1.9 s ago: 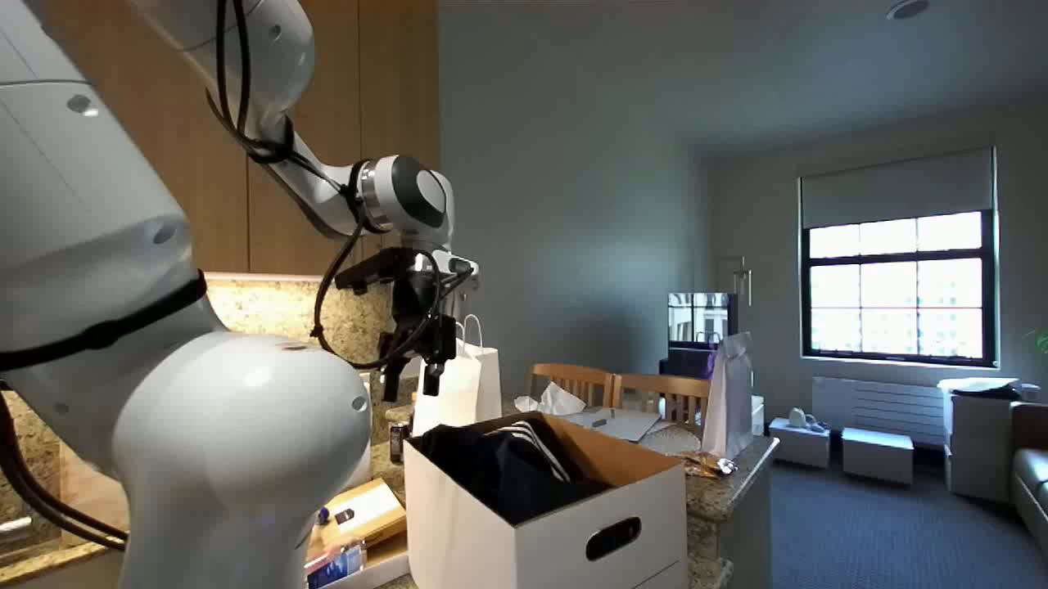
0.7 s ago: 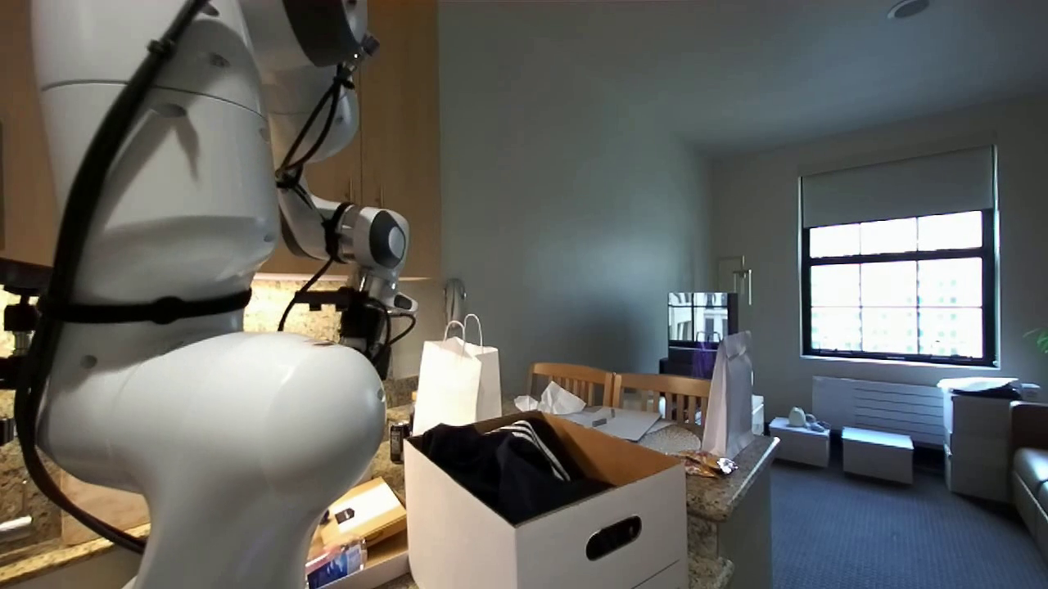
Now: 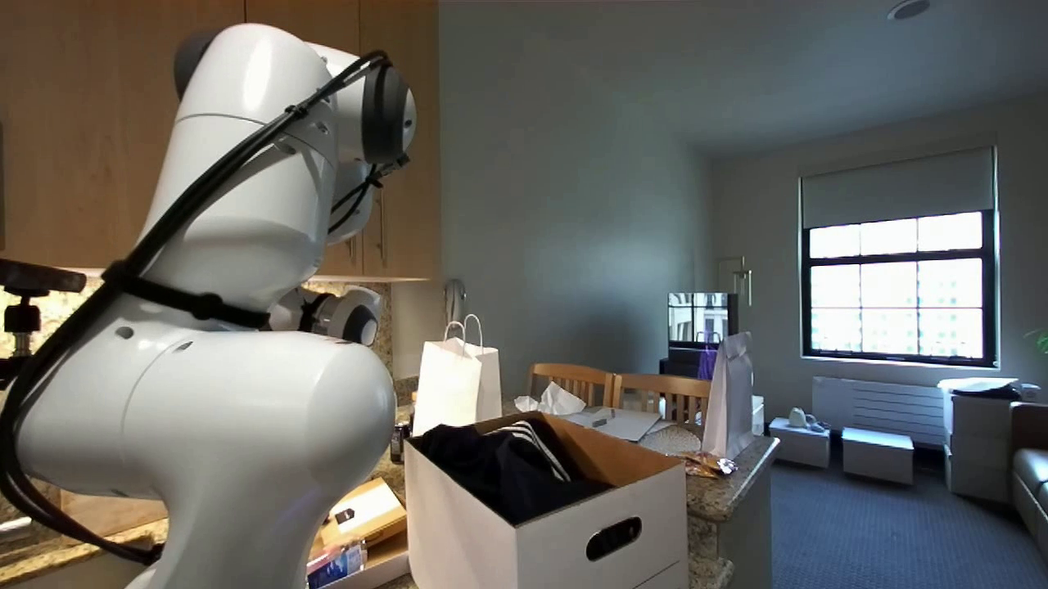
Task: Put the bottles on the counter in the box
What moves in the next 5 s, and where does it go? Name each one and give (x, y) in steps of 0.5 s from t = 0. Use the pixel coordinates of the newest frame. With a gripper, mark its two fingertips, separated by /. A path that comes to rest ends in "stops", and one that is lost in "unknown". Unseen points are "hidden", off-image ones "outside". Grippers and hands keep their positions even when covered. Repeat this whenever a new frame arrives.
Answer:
clear bottle with blue label: (329, 568) (329, 568) (329, 568) (329, 568) (330, 567) (335, 545) (347, 475) (372, 411) (410, 364) (482, 334) (526, 348)
gripper: (321, 479)/(302, 464) (325, 543)/(309, 528) (328, 562)/(309, 549) (347, 562)/(327, 554) (346, 572)/(327, 568) (354, 549)/(340, 547) (364, 469)/(354, 465) (382, 401)/(377, 393) (429, 355)/(429, 345) (498, 330)/(504, 318) (541, 353)/(558, 344)

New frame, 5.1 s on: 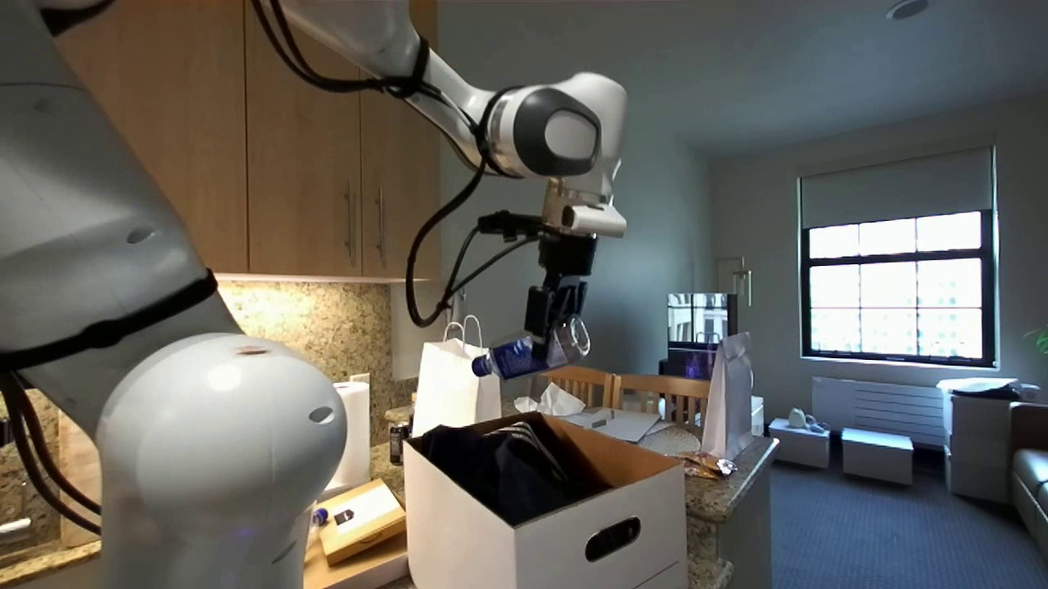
clear bottle with blue label: (530, 352) (527, 432) hidden hidden hidden hidden hidden hidden hidden hidden hidden
gripper: (540, 360)/(557, 351) (528, 369)/(548, 360) (509, 362)/(532, 351) (497, 367)/(522, 354) (495, 369)/(520, 356) (497, 366)/(519, 352) (494, 362)/(514, 347) (456, 361)/(473, 348) (400, 365)/(404, 357) (366, 403)/(353, 400) (366, 407)/(352, 404)

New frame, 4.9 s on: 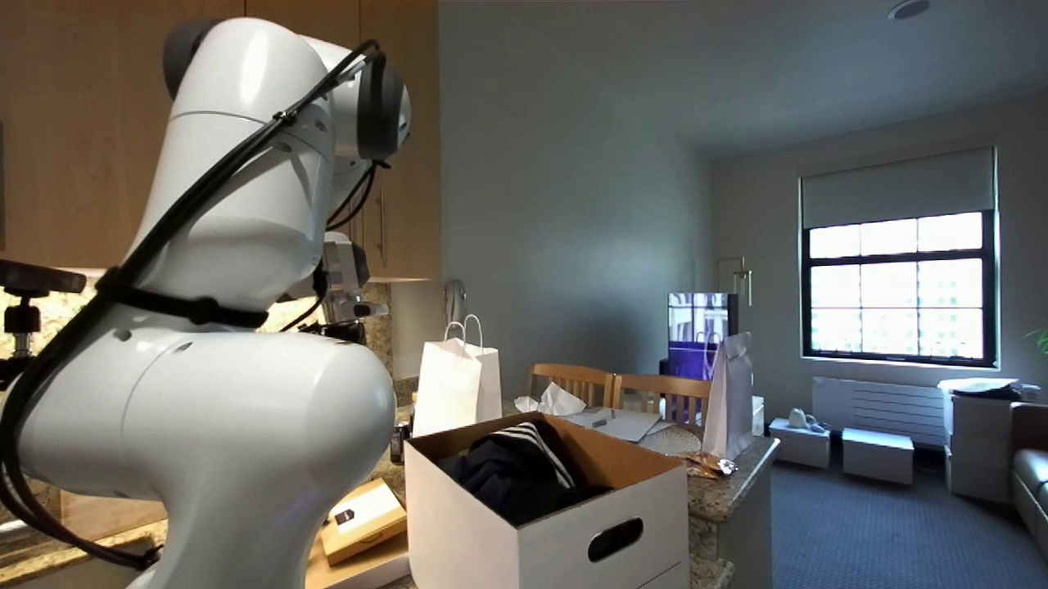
clear bottle with red and blue label: hidden hidden hidden hidden hidden hidden hidden hidden hidden (429, 349) (457, 405)
gripper: (366, 406)/(352, 404) (361, 423)/(340, 425) (359, 457)/(327, 462) (344, 481)/(306, 483) (331, 518)/(291, 516) (318, 540)/(279, 537) (303, 544)/(276, 544) (305, 510)/(284, 511) (348, 424)/(334, 425) (418, 356)/(408, 359) (482, 338)/(477, 341)

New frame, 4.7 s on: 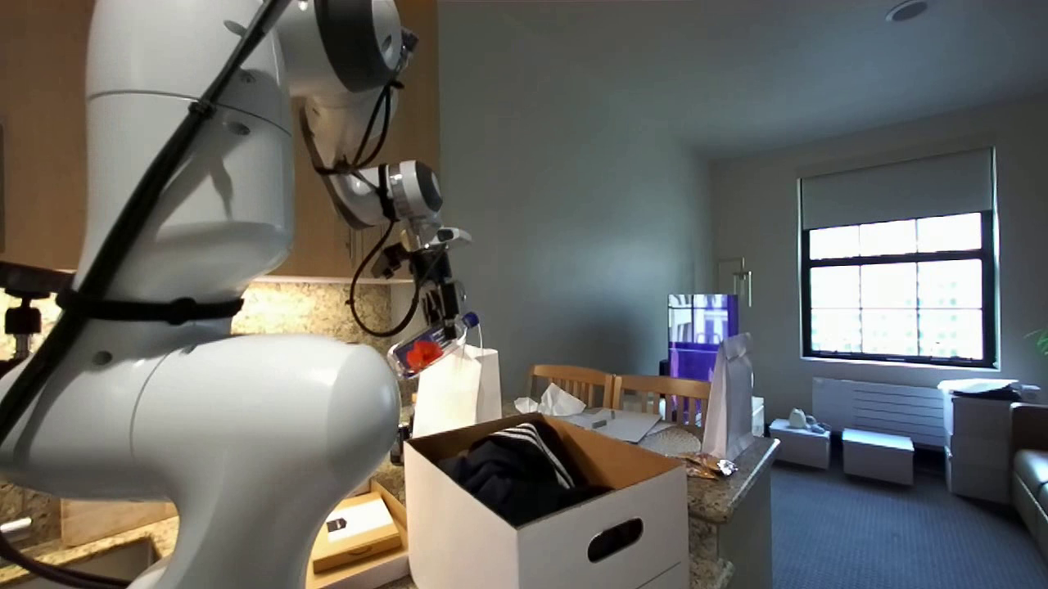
clear bottle with red and blue label: (429, 349) (482, 455) (506, 504) stops
gripper: (451, 340)/(443, 343) (497, 336)/(494, 337) (465, 341)/(472, 329) (364, 390)/(363, 379) (312, 426)/(295, 421) (328, 451)/(298, 451) (329, 474)/(292, 473) (298, 493)/(254, 491) (277, 501)/(228, 504) (289, 508)/(246, 509) (287, 533)/(251, 533)

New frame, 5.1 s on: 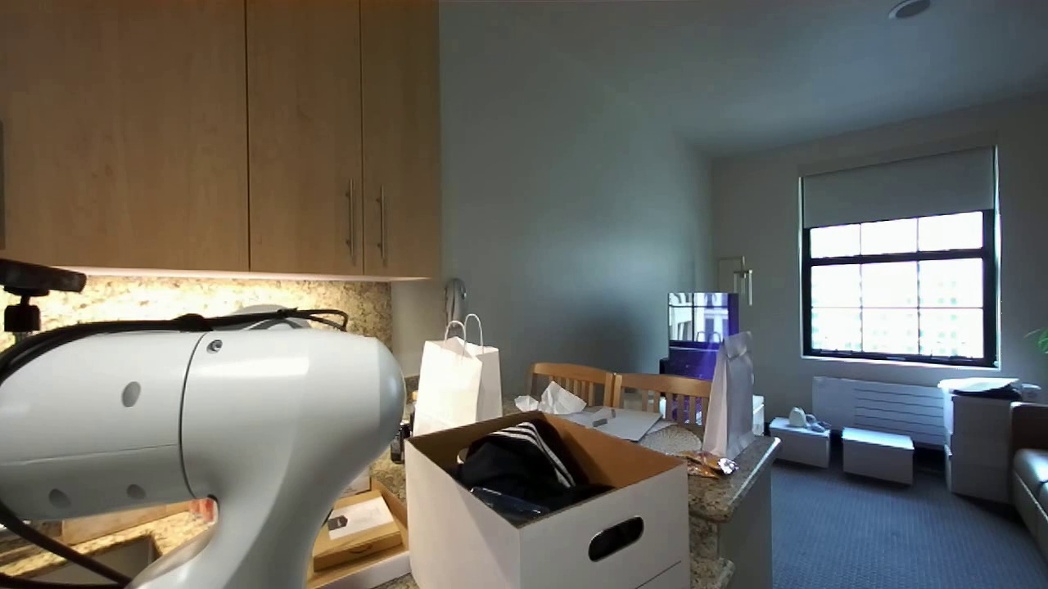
clear bottle with blue cap: hidden hidden hidden hidden hidden hidden (427, 318) (434, 314) (449, 299) (478, 260) (508, 221)
gripper: (287, 535)/(256, 536) (292, 504)/(270, 506) (309, 435)/(294, 438) (349, 396)/(341, 398) (387, 366)/(384, 369) (408, 342)/(411, 344) (421, 325)/(429, 326) (428, 326)/(431, 328) (444, 309)/(450, 310) (460, 256)/(473, 257) (487, 234)/(507, 237)

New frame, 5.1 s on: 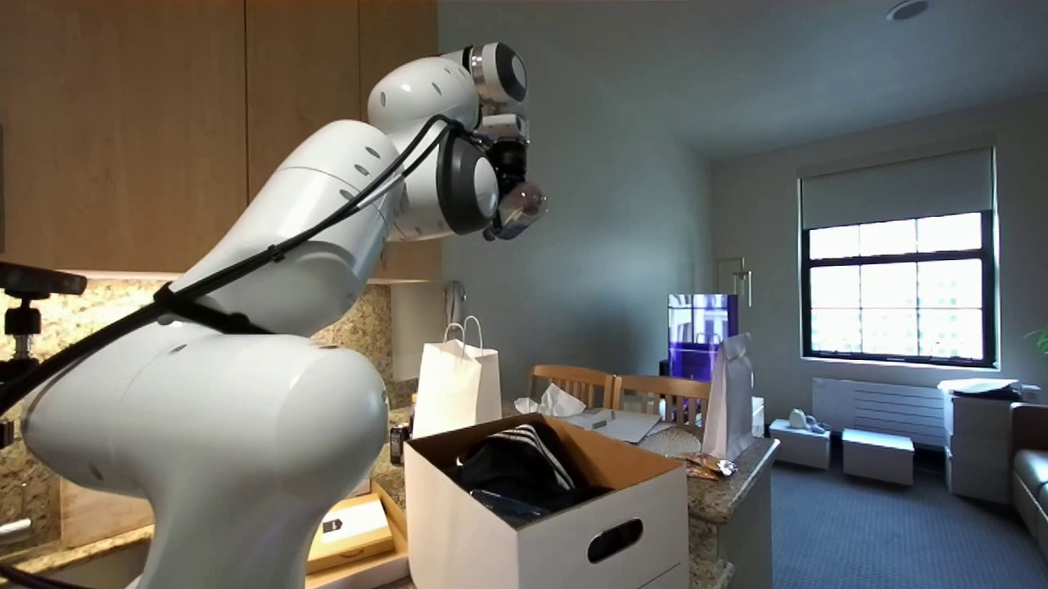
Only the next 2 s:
clear bottle with blue cap: (516, 211) (569, 407) (597, 511) (601, 527) (601, 527)
gripper: (500, 230)/(521, 233) (547, 208)/(588, 213) (549, 203)/(595, 208) (493, 222)/(533, 223) (468, 229)/(499, 227)

